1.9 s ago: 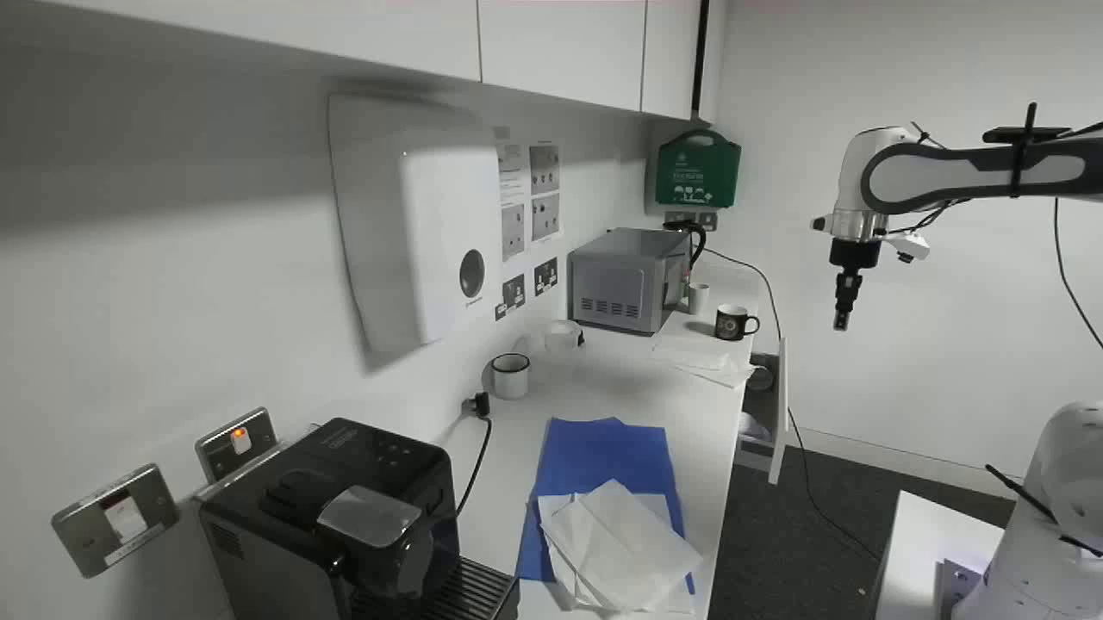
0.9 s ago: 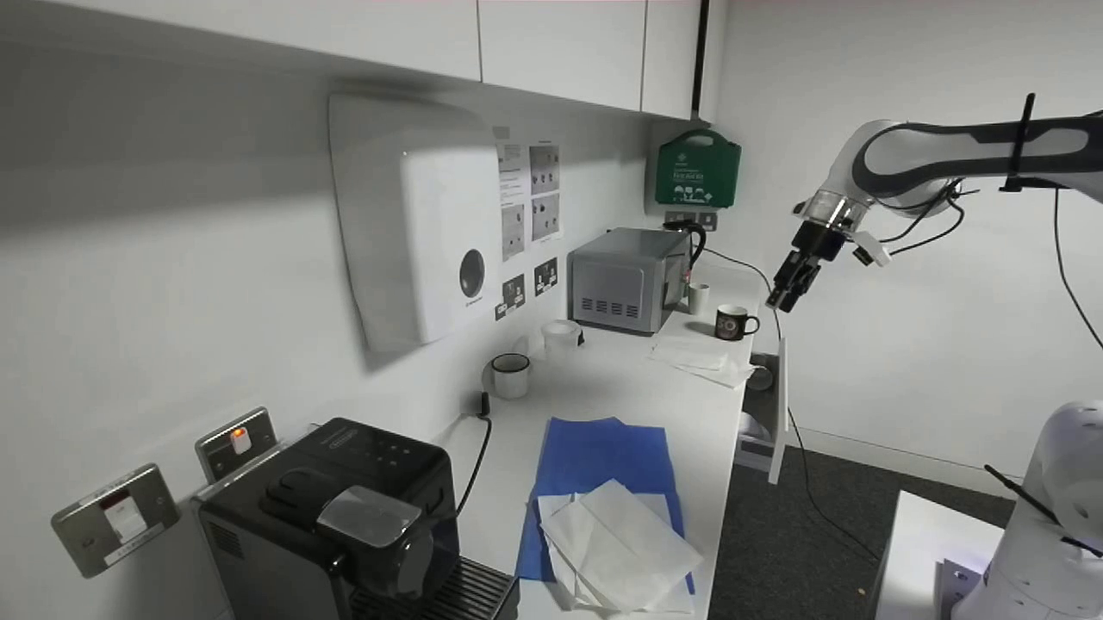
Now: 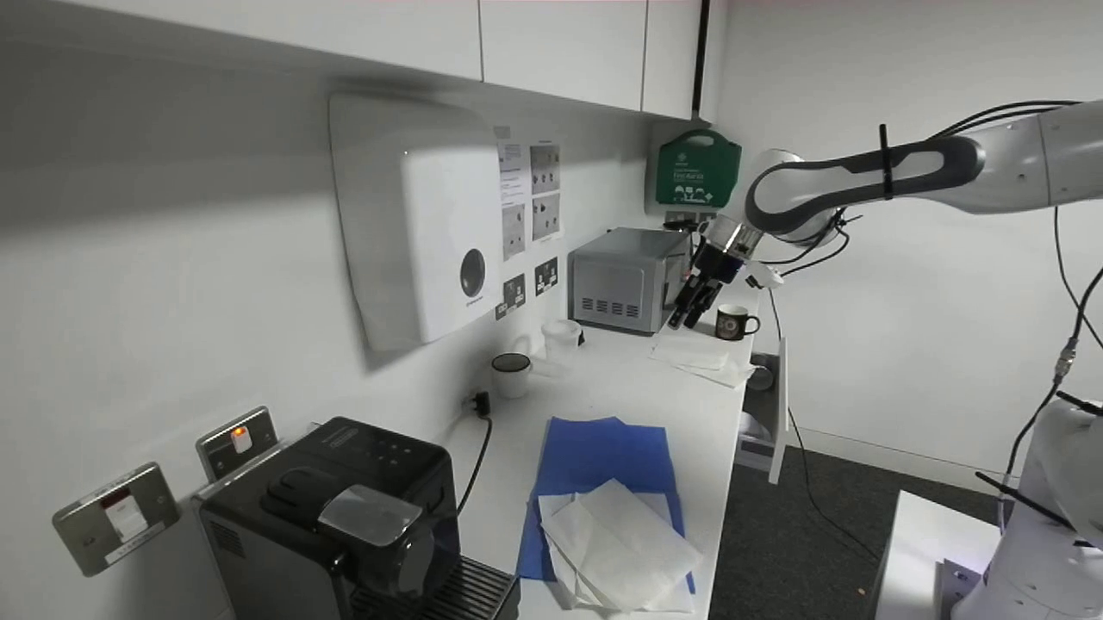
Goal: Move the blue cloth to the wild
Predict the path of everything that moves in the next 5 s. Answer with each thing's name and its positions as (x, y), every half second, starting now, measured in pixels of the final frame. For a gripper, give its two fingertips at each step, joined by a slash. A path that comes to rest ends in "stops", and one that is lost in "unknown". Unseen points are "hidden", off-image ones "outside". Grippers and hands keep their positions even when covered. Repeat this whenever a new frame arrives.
gripper: (687, 327)/(672, 329) (668, 341)/(653, 341) (665, 350)/(652, 350) (650, 344)/(636, 346) (633, 370)/(619, 374) (625, 395)/(611, 401) (624, 403)/(612, 411) (619, 402)/(608, 411) (615, 407)/(604, 416) stops

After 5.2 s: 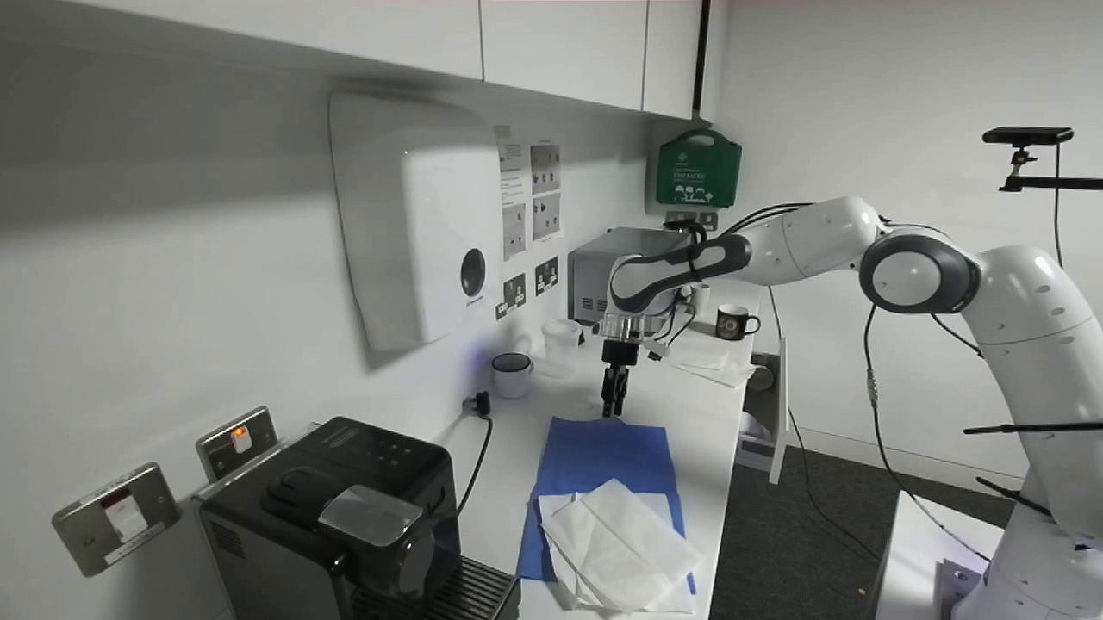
blue cloth: (605, 499) (605, 503) (605, 506) (605, 503) (606, 488) (608, 454) (606, 417) (614, 392) (629, 375) (645, 357) (649, 344)
white paper towels: (617, 548) (617, 551) (617, 554) (617, 552) (618, 540) (618, 507) (609, 464) (609, 440) (617, 427) (625, 414) (627, 405)
gripper: (617, 416)/(608, 421) (616, 424)/(607, 428) (615, 430)/(610, 432) (613, 431)/(613, 431) (610, 417)/(610, 418) (608, 366)/(608, 366) (609, 327)/(608, 327) (620, 295)/(620, 295) (642, 263)/(642, 263) (648, 261)/(648, 261) (649, 247)/(649, 247)

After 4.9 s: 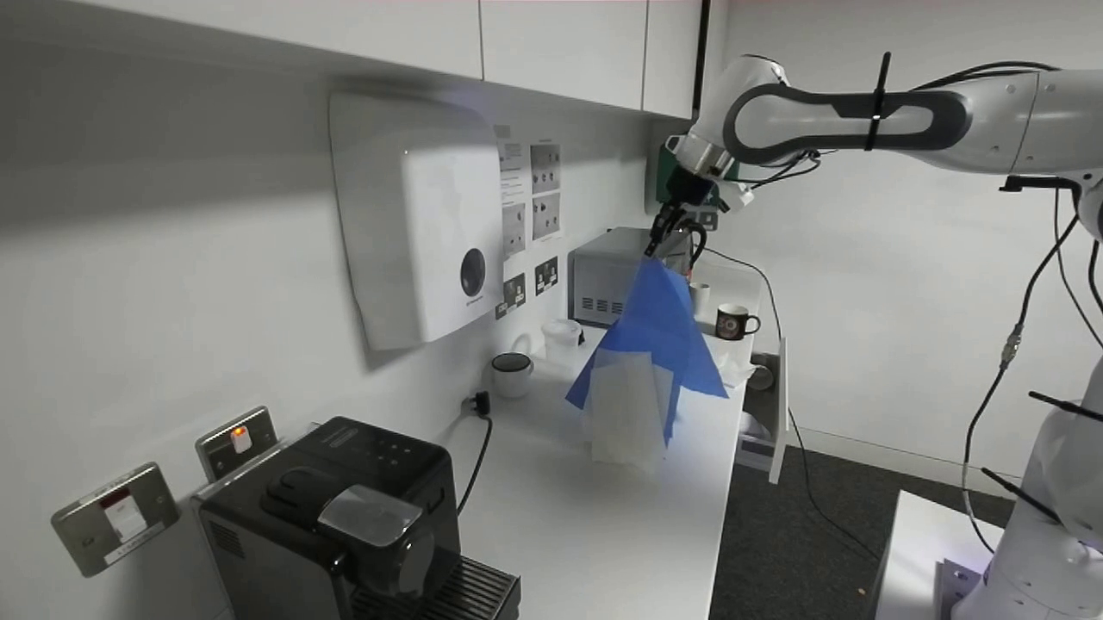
blue cloth: (648, 348) (649, 337) (639, 381) (654, 369) (669, 358) (653, 366) (658, 347) (664, 353) (665, 374) (667, 370) (698, 363)
white paper towels: (627, 406) (627, 404) (620, 443) (630, 444) (639, 446) (620, 462) (620, 463) (619, 479) (612, 497) (609, 499) (620, 497)
gripper: (647, 257)/(647, 257) (656, 235)/(656, 235) (639, 294)/(639, 294) (657, 245)/(657, 245) (663, 259)/(662, 259) (649, 305)/(649, 305) (667, 251)/(667, 252) (681, 239)/(681, 239) (661, 301)/(661, 301) (672, 270)/(672, 270) (713, 255)/(712, 255)

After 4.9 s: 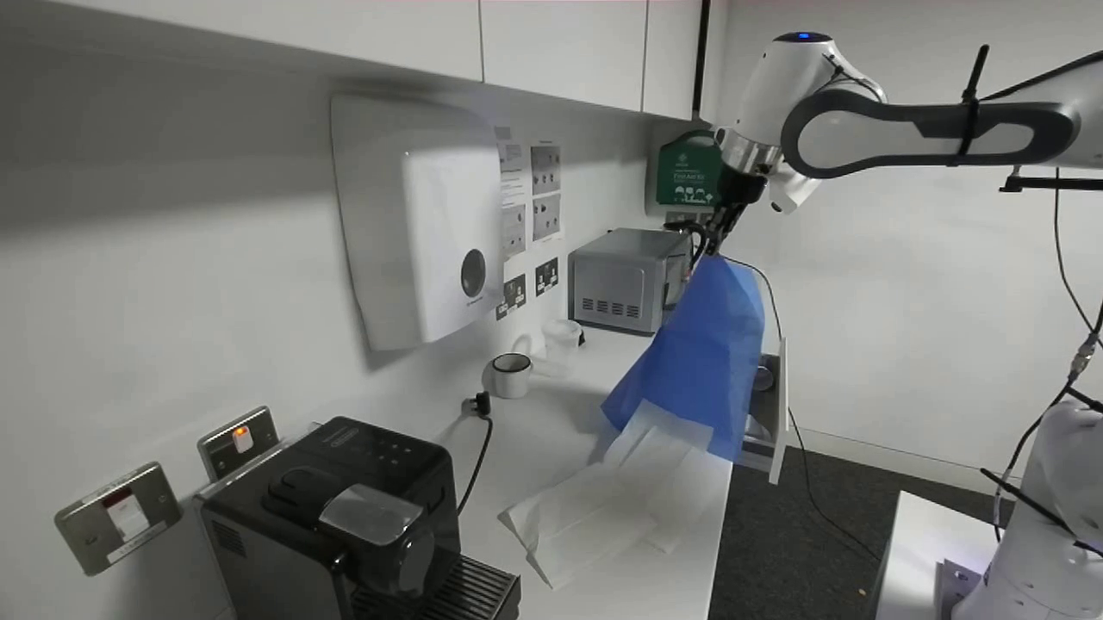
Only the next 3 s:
blue cloth: (696, 365) (711, 346) (697, 361) (682, 378) (666, 397) (651, 415) (651, 415)
white paper towels: (620, 496) (616, 507) (613, 511) (610, 514) (607, 517) stops
gripper: (708, 254)/(708, 254) (722, 237)/(722, 238) (712, 220)/(711, 220) (700, 219)/(700, 219) (678, 274)/(670, 278) (683, 281)/(668, 290) (682, 291)/(667, 298)

